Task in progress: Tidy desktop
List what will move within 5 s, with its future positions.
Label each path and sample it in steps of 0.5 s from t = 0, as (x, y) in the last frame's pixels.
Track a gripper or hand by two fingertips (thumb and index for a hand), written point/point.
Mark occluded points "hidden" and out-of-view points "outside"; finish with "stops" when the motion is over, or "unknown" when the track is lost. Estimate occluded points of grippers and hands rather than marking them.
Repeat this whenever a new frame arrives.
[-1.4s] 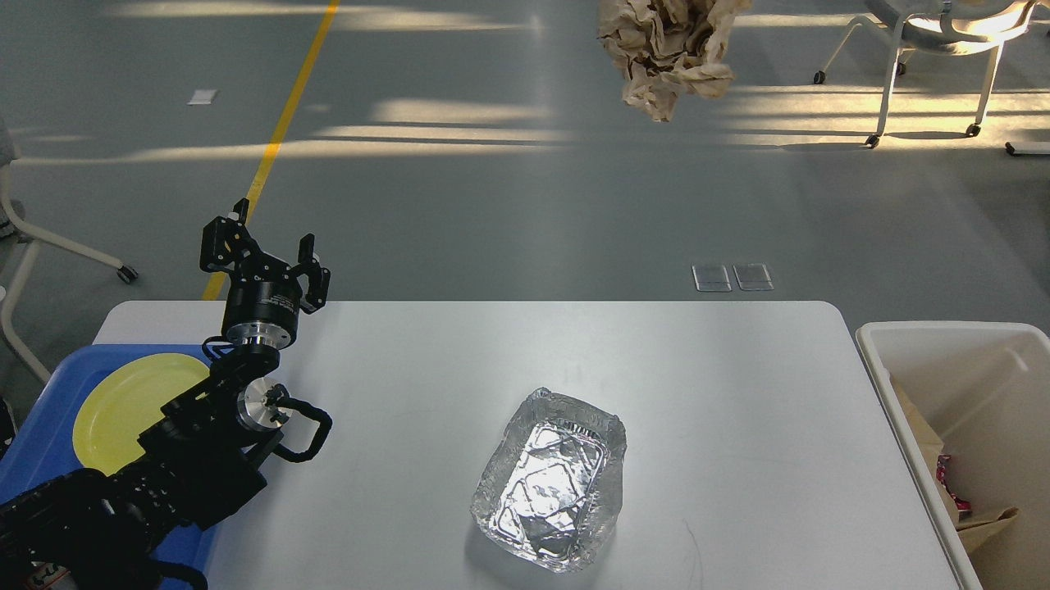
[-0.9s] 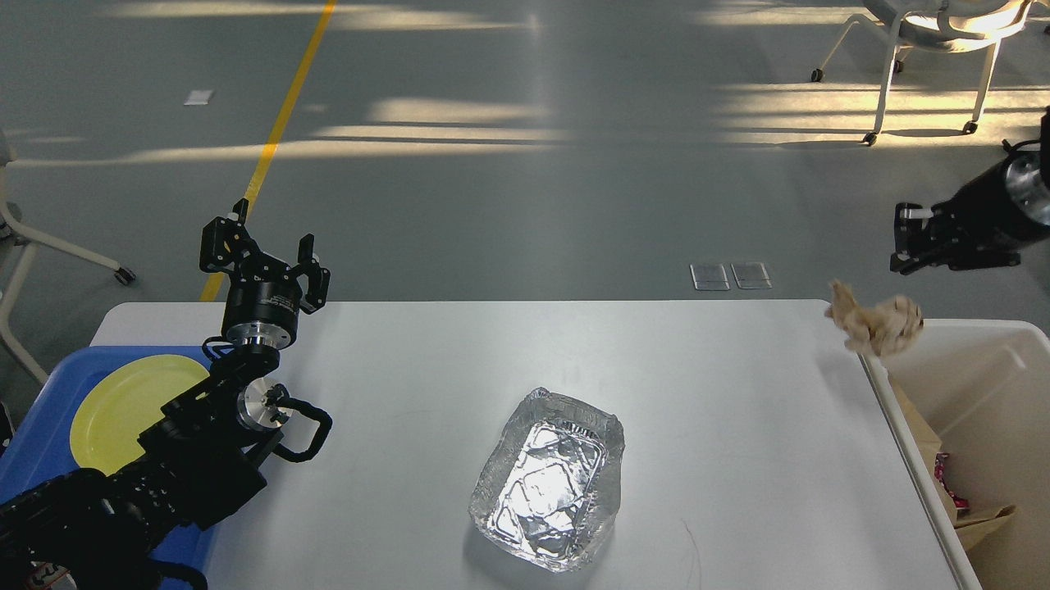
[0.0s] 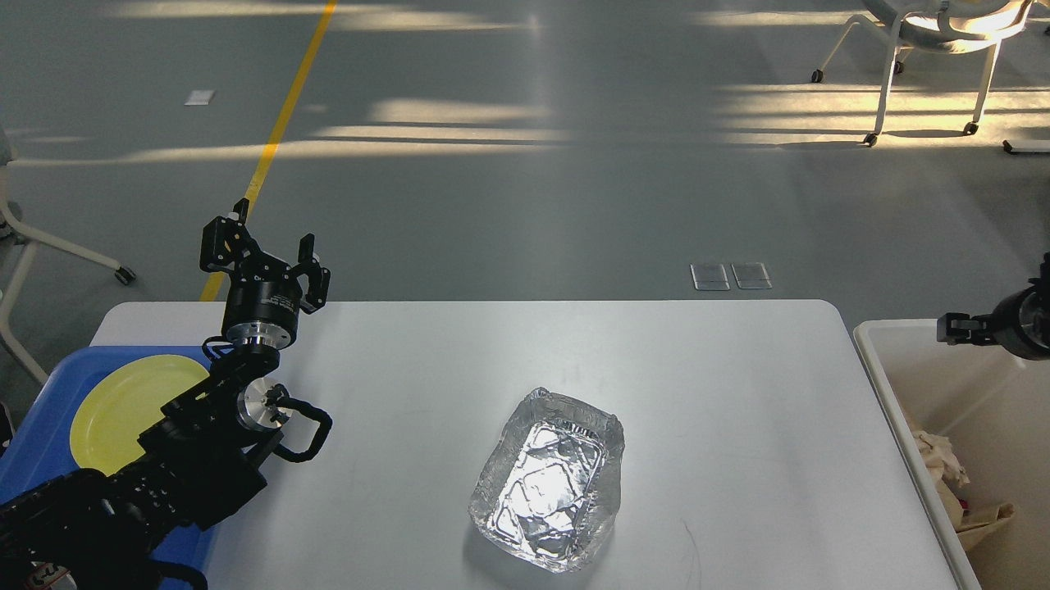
aluminum foil tray: (550, 480) (550, 480) (550, 480) (550, 480) (550, 480) (550, 480) (550, 480) (548, 479) (546, 475) (556, 420) (603, 225)
robot's right gripper: (933, 323)/(1012, 328) (860, 204)/(920, 237) (722, 107)/(791, 146) outside (597, 203)/(668, 229) (602, 429)/(666, 434) (599, 461)/(656, 471) (584, 466)/(617, 475) (598, 479)/(598, 479) (604, 436)/(604, 436) (676, 230)/(676, 230)

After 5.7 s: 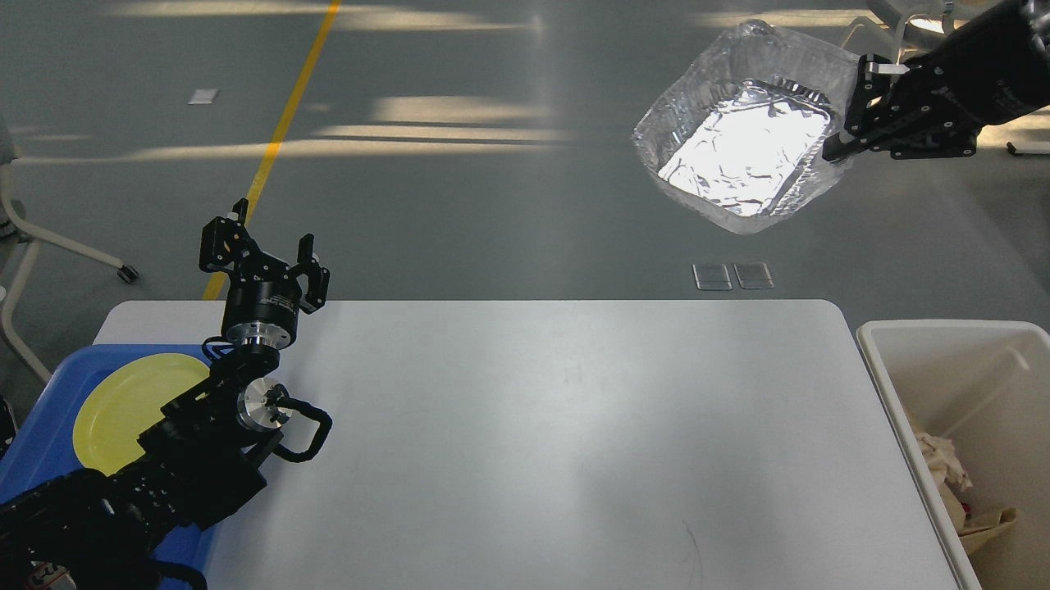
aluminum foil tray: (750, 126) (904, 225) (953, 330) (981, 445) (977, 479) (976, 485) (976, 485) (976, 485) (976, 485) (976, 485) hidden
gray office chair: (0, 213) (0, 213) (0, 213) (0, 213) (0, 213) (0, 213) (0, 213) (0, 213) (6, 212) (17, 210) (80, 189)
robot's right gripper: (821, 142)/(821, 142) (958, 248)/(958, 248) outside outside (965, 275)/(1033, 313) (742, 88)/(818, 119) outside outside/(670, 24) (604, 22)/(632, 89) (595, 84)/(601, 153) (632, 136)/(605, 198)

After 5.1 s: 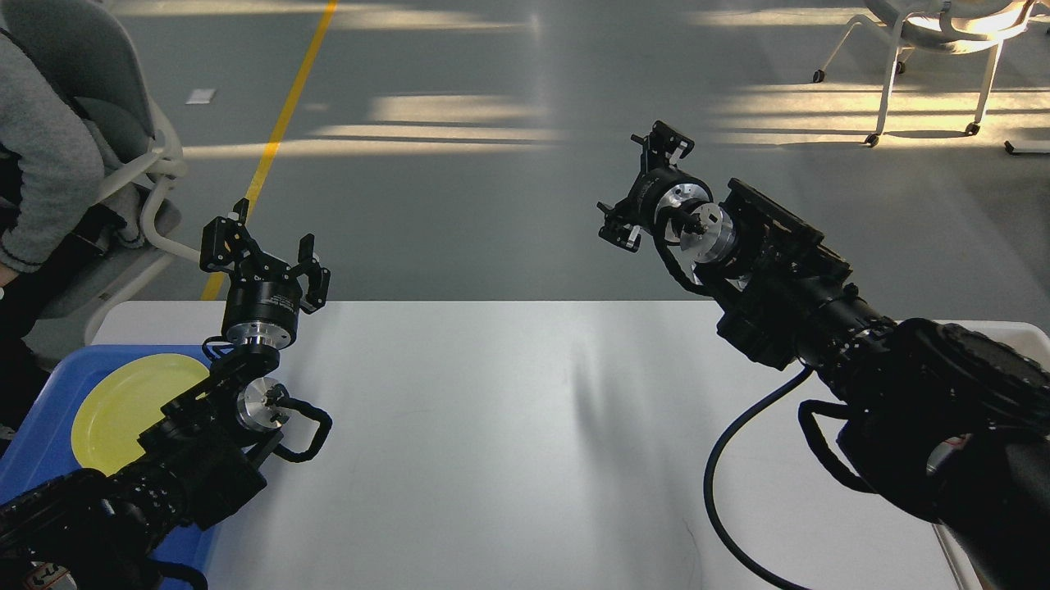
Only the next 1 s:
gray office chair: (95, 184) (204, 172) (302, 172)
hand on the left: outside (56, 229)/(49, 243) (117, 241)/(109, 254)
hand on the right: outside (46, 239)/(25, 262) (127, 239)/(106, 257)
robot's right gripper: (638, 143)/(606, 202) (651, 182)/(613, 234) (680, 178)/(639, 227)

